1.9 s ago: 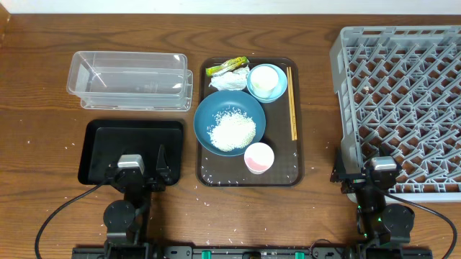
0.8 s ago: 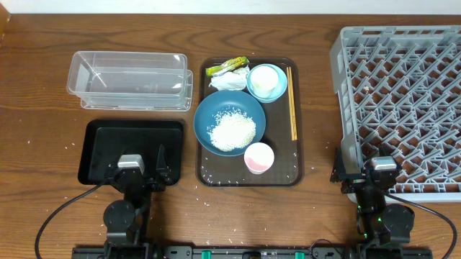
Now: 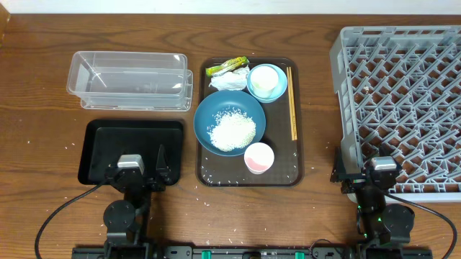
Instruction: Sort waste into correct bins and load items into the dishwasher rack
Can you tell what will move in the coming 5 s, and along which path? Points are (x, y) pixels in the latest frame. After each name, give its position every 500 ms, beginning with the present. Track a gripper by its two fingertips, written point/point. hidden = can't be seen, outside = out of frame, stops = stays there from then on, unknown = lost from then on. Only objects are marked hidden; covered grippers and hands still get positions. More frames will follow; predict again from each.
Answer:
left gripper: (105, 147)/(162, 145) (120, 141)/(172, 143) (142, 133)/(175, 142) (164, 124)/(178, 142) (170, 113)/(175, 135) (128, 104)/(141, 123) (79, 105)/(98, 119) stops
right gripper: (338, 149)/(382, 146) (338, 149)/(382, 146) (338, 149)/(382, 146) (338, 149)/(382, 146) (338, 149)/(382, 146) (337, 149)/(381, 145) (336, 149)/(383, 139) (330, 150)/(370, 131) (298, 140)/(311, 119) (267, 129)/(252, 107) (246, 156)/(236, 136)

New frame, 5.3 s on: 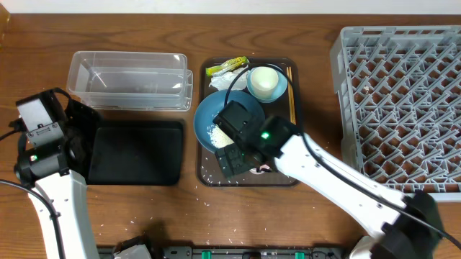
pink cup: (259, 158) (259, 158) (259, 158) (259, 158) (260, 162) (305, 119) (366, 68) (435, 41) (448, 37) (441, 52) (438, 54)
right gripper: (234, 173)/(227, 153) (245, 170)/(241, 153) (245, 168)/(242, 154) (246, 166)/(245, 156) (247, 166)/(250, 161) (292, 123)/(295, 117) (356, 71)/(358, 64) (434, 42)/(437, 38) (450, 45)/(453, 41) (444, 56)/(448, 52) outside

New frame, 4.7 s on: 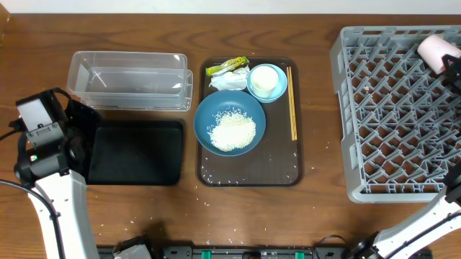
right gripper: (442, 58)/(445, 54) outside outside outside outside outside outside outside (446, 48)/(439, 36) (440, 51)/(434, 40) (433, 54)/(429, 44)

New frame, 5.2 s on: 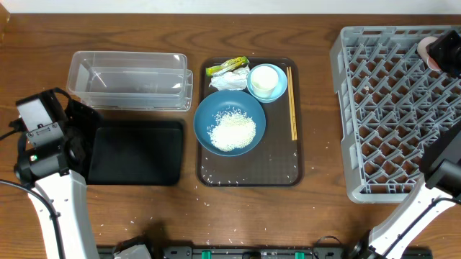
pink cup: (437, 53) (439, 56) (445, 64) (449, 63) (440, 65) (440, 71) (441, 82) (442, 95) (443, 101) stops
right gripper: (430, 55)/(427, 46) (432, 53)/(432, 48) (441, 57)/(444, 52) (446, 57)/(448, 53) (437, 62)/(441, 58) (433, 73)/(437, 68) outside outside outside (316, 58)/(314, 42) (262, 79)/(259, 60)

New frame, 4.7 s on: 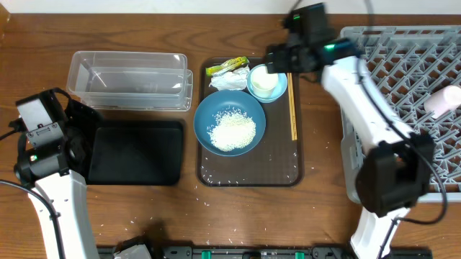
white cup: (264, 81) hidden hidden hidden hidden (427, 28) (403, 35) (408, 42) (416, 50) (418, 61) (421, 70)
right gripper: (269, 70)/(268, 50) (255, 87)/(252, 69) (249, 91)/(249, 79) (249, 86)/(254, 83) (340, 56)/(343, 52) (430, 26)/(432, 21) (413, 35)/(415, 31) (419, 45)/(422, 41) (428, 55)/(431, 51) outside outside

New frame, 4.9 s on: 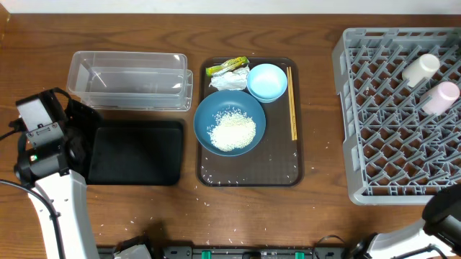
small light blue bowl: (267, 83) (267, 83) (267, 83) (267, 83) (267, 83) (268, 83) (270, 82) (273, 85) (304, 73) (342, 57) (404, 63)
right gripper: outside outside (277, 73)/(278, 50) (254, 82)/(255, 61) (250, 90)/(249, 71) (253, 96)/(255, 84) (253, 92)/(256, 88) (253, 91)/(256, 88) (291, 73)/(294, 69) (339, 50)/(341, 45) (408, 52)/(410, 47)

